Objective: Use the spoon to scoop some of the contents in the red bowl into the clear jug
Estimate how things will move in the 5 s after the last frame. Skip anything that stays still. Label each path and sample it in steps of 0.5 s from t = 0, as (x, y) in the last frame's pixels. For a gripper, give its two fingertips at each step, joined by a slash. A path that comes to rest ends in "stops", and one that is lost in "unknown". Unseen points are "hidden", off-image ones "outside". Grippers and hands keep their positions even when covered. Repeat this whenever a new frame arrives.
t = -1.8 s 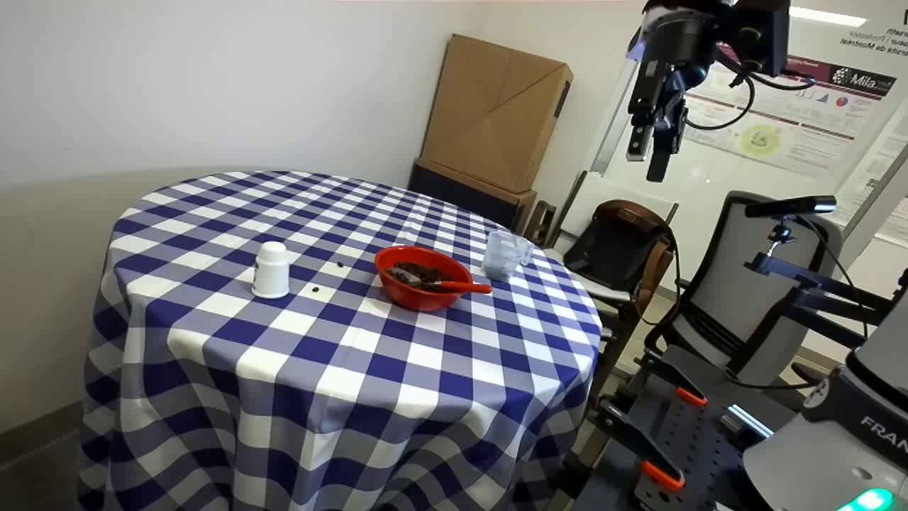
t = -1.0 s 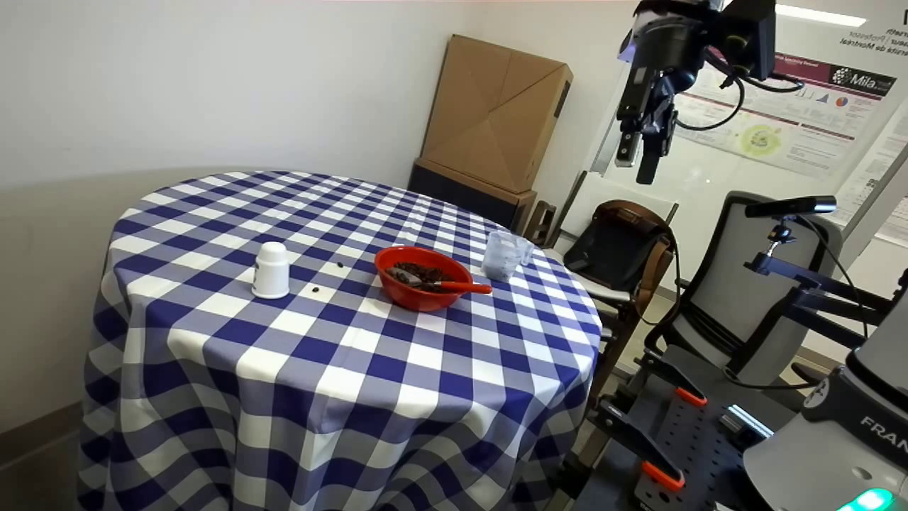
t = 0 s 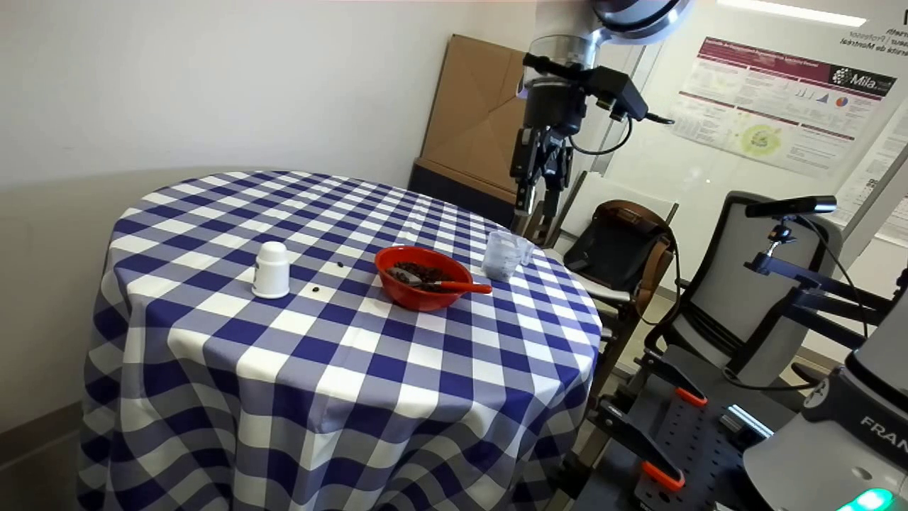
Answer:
metal spoon with red handle: (441, 284) (441, 284) (441, 284) (441, 284) (441, 284) (443, 281) (444, 278) (443, 277) (451, 271) (462, 263) (466, 250)
gripper: (548, 215)/(523, 216) (516, 229)/(486, 234) (501, 249)/(468, 257) (499, 262)/(465, 273) (497, 273)/(465, 286) (489, 284)/(475, 291) (486, 286)/(479, 289) (485, 284)/(478, 288) (489, 276)/(483, 280) (506, 265)/(501, 271) (510, 247)/(506, 255)

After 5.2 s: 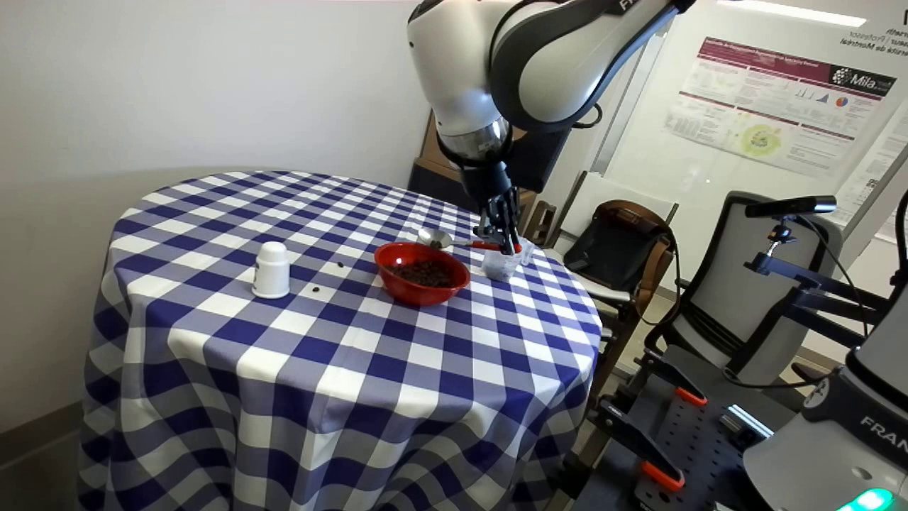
metal spoon with red handle: (467, 244) (470, 240) (475, 238) (485, 247) (481, 258) (466, 260) (454, 266) (454, 274) (460, 277) stops
gripper: (511, 242)/(507, 250) (514, 235)/(511, 243) (521, 233)/(519, 243) (532, 238)/(531, 248) (527, 248)/(526, 259) (509, 247)/(509, 257) (498, 254)/(498, 265) (500, 263)/(499, 273) (504, 269)/(502, 278) stops

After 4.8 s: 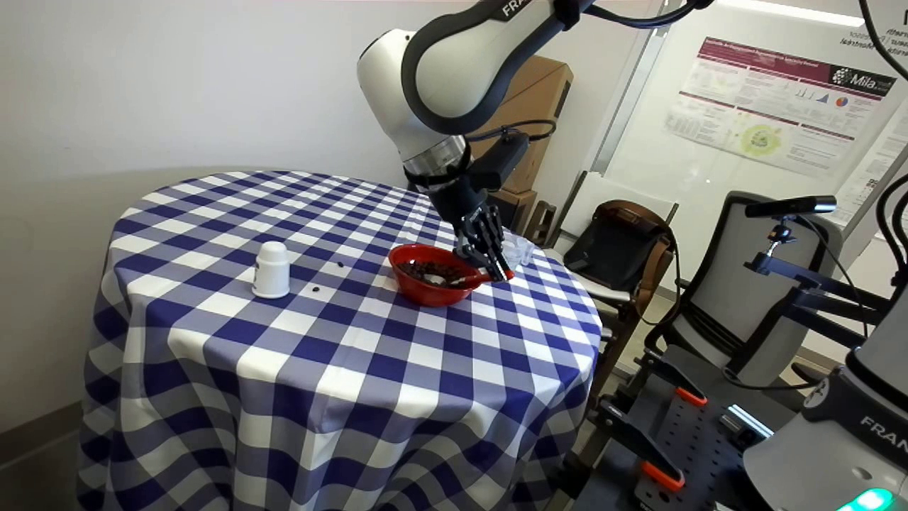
metal spoon with red handle: (463, 280) (457, 277) (451, 275) (448, 272) (452, 269) (453, 265) (456, 257) (458, 248) (463, 236) (473, 222) (488, 213)
gripper: (505, 271)/(501, 278) (494, 276)/(490, 282) (488, 273)/(483, 279) (491, 266)/(486, 271) (495, 264)/(490, 269) (500, 263)/(495, 267) (504, 255)/(499, 259) (506, 246)/(501, 250) (510, 236)/(504, 239) (518, 224)/(513, 226) (531, 215)/(525, 216)

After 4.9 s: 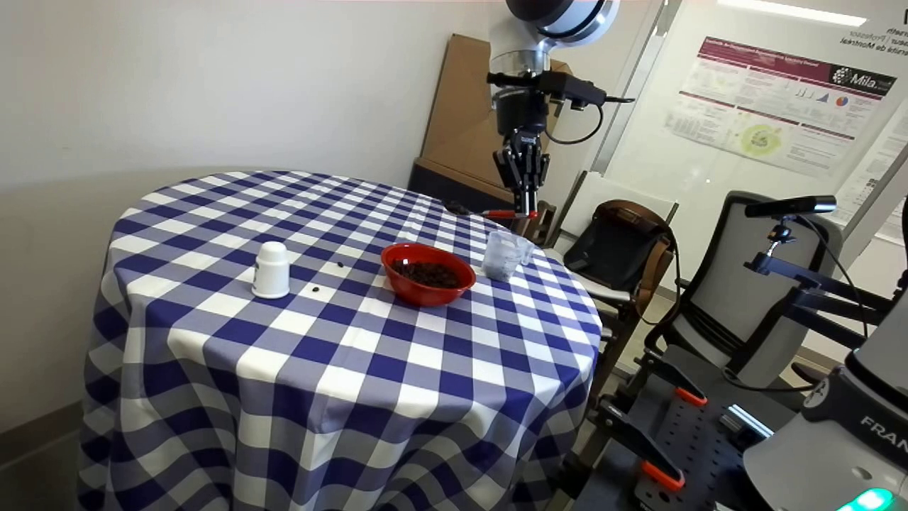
metal spoon with red handle: (487, 213) (501, 212) (514, 213) (524, 217) (530, 220) (535, 223) stops
gripper: (529, 215)/(523, 217) (542, 212)/(536, 213) (555, 215)/(549, 216) (564, 219)/(558, 219) (568, 224)/(561, 224) (571, 226)/(565, 226) stops

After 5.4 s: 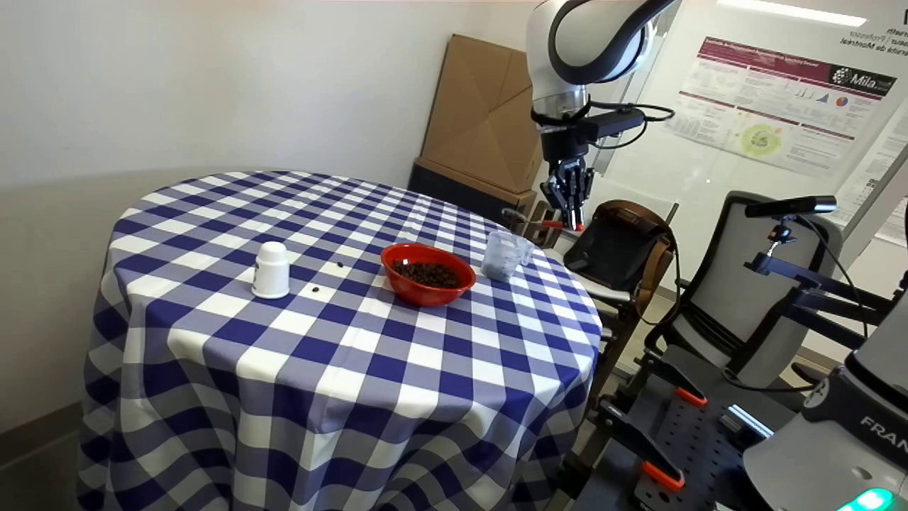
metal spoon with red handle: (539, 221) (540, 220) (541, 220) (543, 216) (545, 214) (545, 213) (545, 214) (533, 215) (505, 220) (490, 250) (469, 266)
gripper: (576, 225)/(570, 228) (577, 223)/(572, 226) (578, 223)/(572, 228) (580, 218)/(575, 223) (582, 215)/(577, 220) (582, 214)/(578, 221) (584, 215)/(579, 222) (574, 217)/(569, 223) (549, 222)/(545, 227) (540, 251)/(537, 257) (519, 265)/(516, 270)

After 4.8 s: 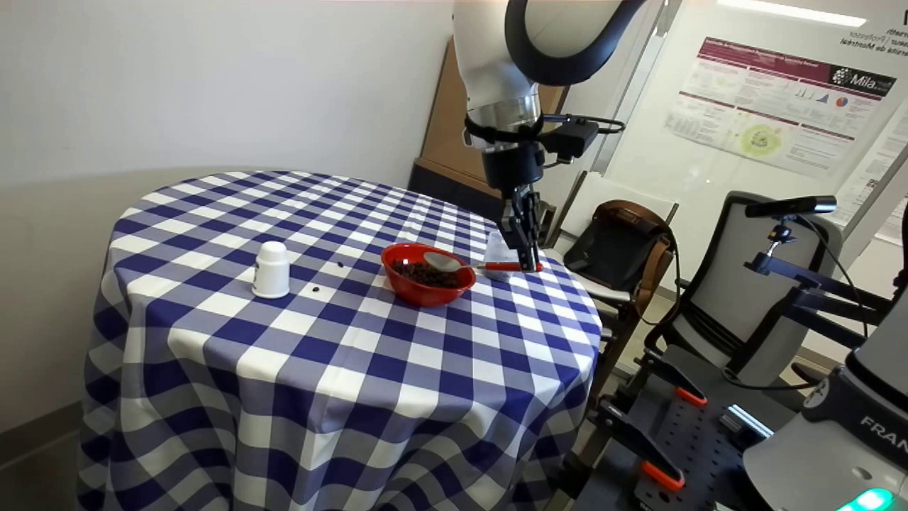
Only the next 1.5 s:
metal spoon with red handle: (480, 265) (455, 268) (445, 278) (444, 282)
gripper: (531, 264)/(527, 269) (503, 264)/(498, 268) (489, 275)/(485, 279) (491, 270)/(477, 282)

